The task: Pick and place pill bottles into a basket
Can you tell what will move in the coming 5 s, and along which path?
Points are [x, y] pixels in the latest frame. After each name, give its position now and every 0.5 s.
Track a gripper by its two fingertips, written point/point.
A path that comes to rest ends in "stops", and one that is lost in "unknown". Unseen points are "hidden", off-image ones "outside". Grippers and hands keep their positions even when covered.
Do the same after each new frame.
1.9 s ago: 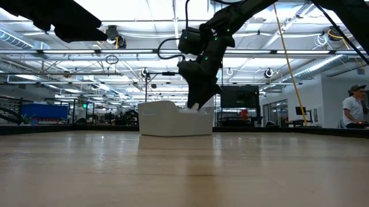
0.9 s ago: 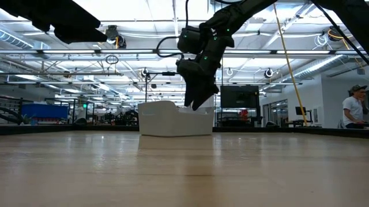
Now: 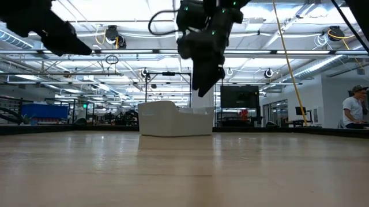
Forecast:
white pill bottle: hidden hidden hidden hidden hidden hidden hidden hidden [81, 79] [125, 63] [154, 68]
robot's left gripper: [92, 51]/[73, 33] [35, 83]/[8, 65] outside outside outside outside outside [14, 96]/[6, 93] [85, 79]/[82, 73] [128, 54]/[128, 47] [150, 70]/[151, 66]
robot's right gripper: [196, 90]/[201, 96] [196, 65]/[200, 74] [184, 48]/[187, 60] [182, 60]/[186, 70] [181, 60]/[184, 70] [180, 59]/[184, 70] [179, 58]/[182, 69] [179, 79]/[180, 86] [207, 54]/[204, 62] [246, 60]/[240, 67] [271, 56]/[262, 64]

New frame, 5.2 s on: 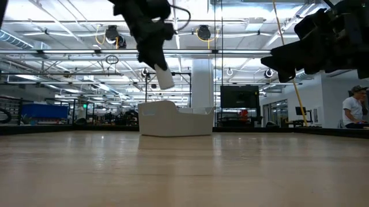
robot's left gripper: [161, 73]/[162, 70] [159, 101]/[161, 99] [164, 110]/[166, 108] [164, 110]/[167, 108] [162, 105]/[164, 102] [160, 74]/[160, 74] [134, 62]/[134, 61] [108, 63]/[108, 62] [97, 62]/[96, 62] [104, 63]/[104, 62] [104, 63]/[104, 63]

